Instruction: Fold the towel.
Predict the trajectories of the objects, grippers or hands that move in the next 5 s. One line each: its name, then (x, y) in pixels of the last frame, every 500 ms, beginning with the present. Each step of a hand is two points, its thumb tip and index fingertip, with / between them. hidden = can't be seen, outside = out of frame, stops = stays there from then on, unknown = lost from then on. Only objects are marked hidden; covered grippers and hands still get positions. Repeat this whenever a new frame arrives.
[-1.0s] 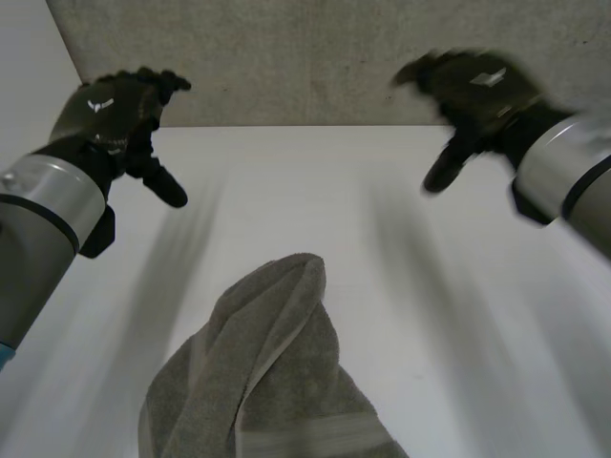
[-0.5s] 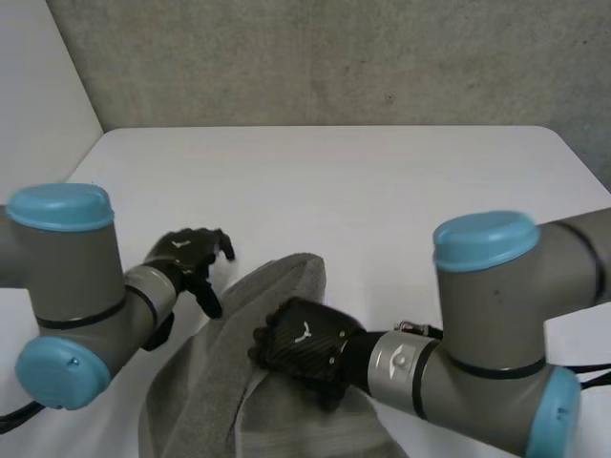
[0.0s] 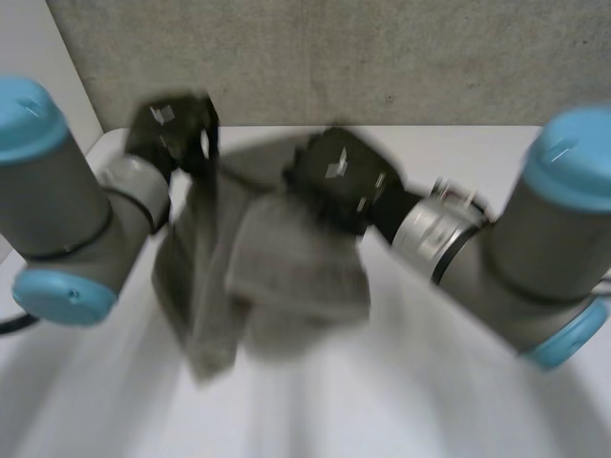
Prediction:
gray towel: (260, 250) (331, 296) (342, 307) (338, 309) (337, 312) (354, 321) (362, 322) (356, 261) (310, 99) (308, 227) (311, 226)
left robot hand: (207, 177)/(214, 164) (218, 267)/(230, 242) (220, 297)/(234, 270) (220, 312)/(235, 285) (224, 316)/(241, 287) (245, 272)/(267, 233) (240, 300)/(274, 242) (213, 219)/(226, 200) (159, 98)/(162, 75) (189, 285)/(197, 260) (182, 287)/(190, 263)
right robot hand: (313, 215)/(289, 183) (403, 261)/(360, 231) (399, 280)/(361, 245) (371, 293)/(344, 251) (364, 305)/(345, 259) (434, 316)/(417, 277) (474, 314)/(454, 280) (492, 228)/(470, 201) (491, 102)/(475, 75) (450, 282)/(429, 257) (491, 284)/(477, 260)

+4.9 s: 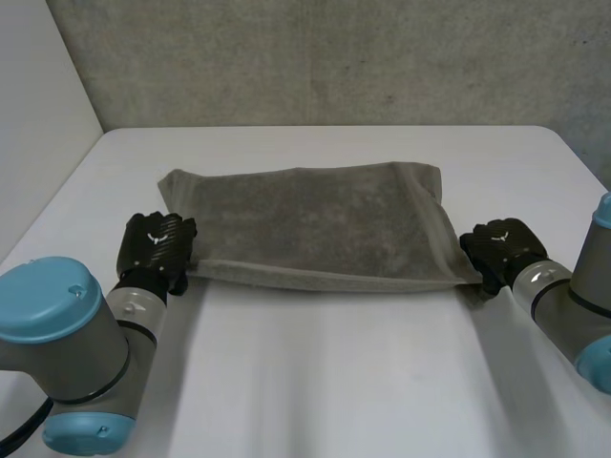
gray towel: (310, 227) (313, 221) (315, 233) (315, 238) (314, 243) (312, 245) (312, 245) (312, 245) (312, 245) (340, 229) (352, 249)
left robot hand: (181, 286)/(190, 261) (182, 292)/(191, 269) (184, 297)/(194, 273) (200, 312)/(216, 255) (200, 314)/(227, 241) (180, 318)/(214, 262) (176, 335)/(202, 301) (180, 330)/(200, 305) (181, 332)/(200, 307) (141, 253)/(160, 226) (146, 226)/(163, 200)
right robot hand: (487, 290)/(473, 266) (505, 258)/(493, 236) (486, 286)/(465, 266) (501, 269)/(486, 247) (511, 262)/(499, 239) (510, 269)/(497, 246) (508, 272)/(496, 248) (507, 274)/(494, 250) (504, 275)/(491, 251) (554, 206)/(534, 179) (549, 211)/(519, 185)

